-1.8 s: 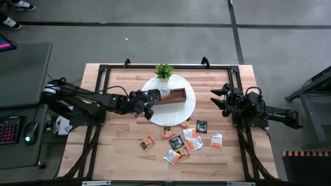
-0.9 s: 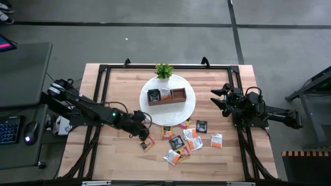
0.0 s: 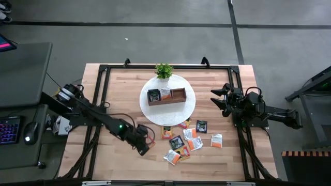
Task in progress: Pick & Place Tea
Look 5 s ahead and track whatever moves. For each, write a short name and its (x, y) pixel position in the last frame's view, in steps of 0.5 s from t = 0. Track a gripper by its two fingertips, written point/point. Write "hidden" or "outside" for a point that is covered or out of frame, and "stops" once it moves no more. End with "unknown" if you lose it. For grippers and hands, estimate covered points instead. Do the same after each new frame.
robot's left gripper: (143, 144)/(146, 148) (142, 145)/(146, 153) (141, 140)/(146, 150) (145, 142)/(149, 151) (144, 140)/(148, 149) (145, 139)/(149, 148) (146, 140)/(150, 149) (147, 142)/(149, 146) (148, 143)/(148, 143) (152, 137)/(152, 137) (156, 134)/(156, 134)

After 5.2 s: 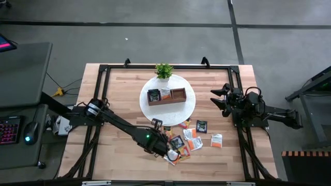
robot's left gripper: (158, 132)/(158, 132) (161, 123)/(161, 123) (168, 107)/(168, 107) (175, 98)/(175, 98) (177, 96)/(177, 96) (176, 93)/(176, 93) (177, 94)/(177, 94) (178, 96)/(178, 96) stops
robot's right gripper: (210, 99)/(210, 91) (210, 99)/(210, 92) (213, 96)/(211, 90) (209, 96)/(209, 90) (196, 94)/(196, 88) (189, 89)/(191, 84) (189, 95)/(189, 89) (183, 95)/(181, 89) (179, 95)/(177, 89) (177, 96)/(175, 90) (176, 94)/(175, 91)

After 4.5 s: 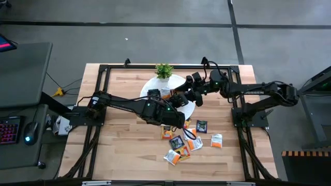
orange and red tea packet: (176, 95) (176, 94) (176, 94) (177, 94) (177, 94) (179, 93) (182, 90) (185, 88) (183, 87) (180, 88) (179, 91)
robot's left gripper: (178, 97)/(178, 97) (178, 97)/(178, 97) (179, 97)/(179, 97) (180, 97)/(180, 97) (181, 98)/(180, 99) (183, 98)/(178, 103) (175, 89)/(171, 98) (153, 80)/(157, 92) (127, 65)/(135, 76) (122, 68)/(131, 78) (121, 68)/(130, 78)
robot's right gripper: (177, 96)/(175, 90) (176, 94)/(175, 91) (176, 94)/(176, 92) (176, 95)/(176, 95) (176, 96)/(176, 96) (176, 95)/(176, 95) (177, 87)/(177, 87) (181, 81)/(181, 81) (180, 78)/(180, 78) (180, 80)/(180, 80) (176, 84)/(176, 84)

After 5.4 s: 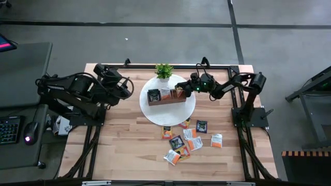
robot's left gripper: (120, 67)/(129, 77) (120, 68)/(129, 77) (120, 68)/(129, 77) (120, 68)/(129, 77) (120, 68)/(129, 78) (120, 68)/(129, 78) (121, 70)/(129, 79) (119, 70)/(127, 80) (114, 68)/(122, 78) stops
robot's right gripper: (177, 85)/(177, 85) (177, 84)/(177, 84) (176, 85)/(177, 83) (175, 84)/(176, 81) (174, 87)/(175, 84) (178, 86)/(178, 82) (183, 88)/(181, 81) (179, 94)/(176, 87) (180, 95)/(177, 89) (177, 94)/(174, 89) (177, 96)/(172, 91)

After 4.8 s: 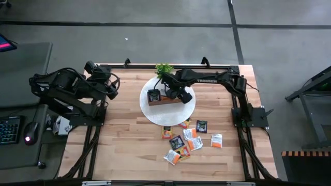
robot's left gripper: (112, 68)/(120, 78) (111, 68)/(119, 78) (111, 69)/(119, 79) (111, 69)/(119, 79) (111, 69)/(119, 79) (112, 70)/(119, 80) (112, 70)/(120, 80) (112, 70)/(120, 81) (112, 71)/(120, 81) (109, 70)/(117, 80) (97, 68)/(104, 77)
robot's right gripper: (177, 96)/(173, 91) (177, 96)/(173, 92) (175, 95)/(173, 93) (174, 92)/(174, 92) (174, 89)/(174, 89) (174, 87)/(174, 87) (175, 86)/(175, 86) (177, 84)/(177, 84) (176, 79)/(176, 78) (181, 90)/(182, 84) (190, 107)/(192, 98)

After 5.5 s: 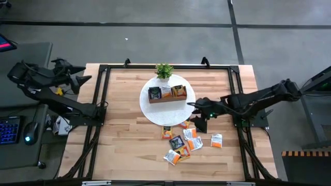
robot's left gripper: (88, 68)/(93, 76) (96, 78)/(100, 85) (106, 87)/(109, 93) (117, 93)/(120, 99) (123, 98)/(126, 103) (123, 99)/(127, 104) (123, 100)/(127, 106) (123, 101)/(127, 106) stops
robot's right gripper: (189, 121)/(192, 114) (192, 127)/(194, 120) (192, 128)/(194, 121) (190, 127)/(192, 120) (190, 130)/(191, 123) (176, 136)/(177, 128) (170, 136)/(171, 128) (171, 136)/(172, 130) (170, 132)/(171, 125) (169, 134)/(169, 127) (170, 135)/(170, 129)

